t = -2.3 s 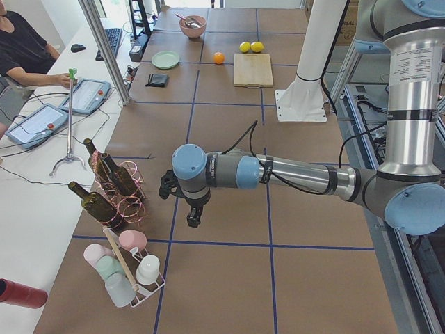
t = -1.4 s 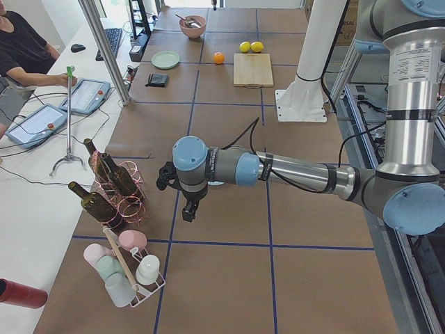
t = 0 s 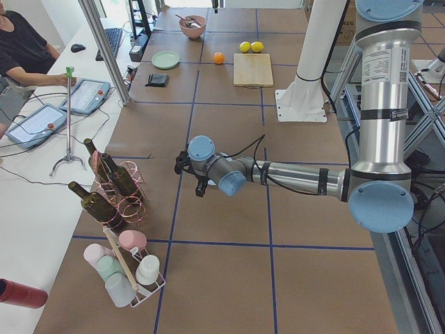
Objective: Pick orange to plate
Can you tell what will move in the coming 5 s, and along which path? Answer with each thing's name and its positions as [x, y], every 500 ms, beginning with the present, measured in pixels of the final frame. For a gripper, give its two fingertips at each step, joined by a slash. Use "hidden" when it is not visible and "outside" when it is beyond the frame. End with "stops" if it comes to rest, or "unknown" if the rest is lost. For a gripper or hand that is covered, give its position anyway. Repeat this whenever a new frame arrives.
light blue plate: [213, 170] [213, 170] [213, 169] [213, 168] [211, 147] [209, 116] [210, 103] [213, 102] stops
robot's left gripper: [203, 191]/[209, 172] [206, 191]/[210, 174] [207, 194]/[210, 178] [208, 186]/[210, 179] [210, 176]/[210, 176] [207, 137]/[207, 136] [216, 106]/[216, 105] [220, 106]/[220, 106] [220, 111]/[220, 110] [220, 107]/[219, 100] [220, 106]/[218, 98]
robot's right gripper: [218, 14]/[216, 10] [219, 16]/[216, 11] [219, 16]/[216, 12] [219, 17]/[217, 12] [219, 17]/[217, 13] [218, 17]/[216, 13] [217, 19]/[215, 14] [217, 20]/[214, 16] [216, 24]/[213, 20] [214, 34]/[213, 29] [216, 50]/[216, 45]

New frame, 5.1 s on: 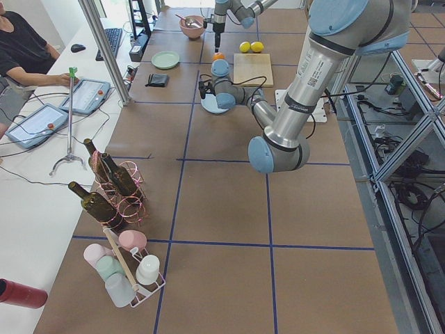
robot's left gripper: [220, 106]/[218, 98] [220, 107]/[218, 99] [220, 108]/[218, 99] [220, 108]/[218, 100] [220, 107]/[218, 99] [221, 105]/[220, 97] [219, 108]/[218, 98] [217, 118]/[213, 102] stops
robot's right gripper: [217, 52]/[217, 46] [220, 58]/[219, 51] [220, 60]/[219, 53] [220, 63]/[219, 55] [218, 64]/[218, 58] [217, 62]/[217, 56] [211, 81]/[214, 75] [208, 97]/[212, 92] [213, 102]/[217, 96] stops

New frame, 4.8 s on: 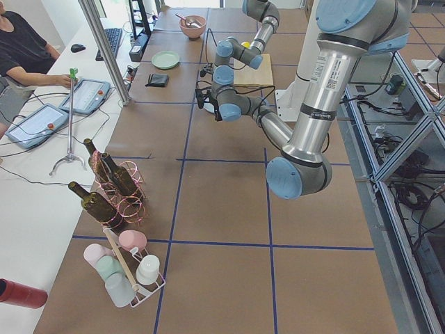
robot's left gripper: [217, 118]/[213, 103] [217, 119]/[213, 103] [216, 118]/[214, 102] [210, 135]/[212, 119] [192, 163]/[200, 147] [174, 203]/[186, 183] [181, 213]/[190, 191] [182, 214]/[191, 191] [187, 218]/[197, 195] [193, 223]/[203, 200] [192, 227]/[201, 203]
robot's right gripper: [212, 103]/[216, 96] [212, 98]/[216, 91] [212, 74]/[217, 68] [210, 57]/[213, 50] [207, 37]/[208, 30] [206, 15]/[205, 8] [211, 1]/outside outside [214, 0]/outside [214, 1]/outside [215, 4]/outside

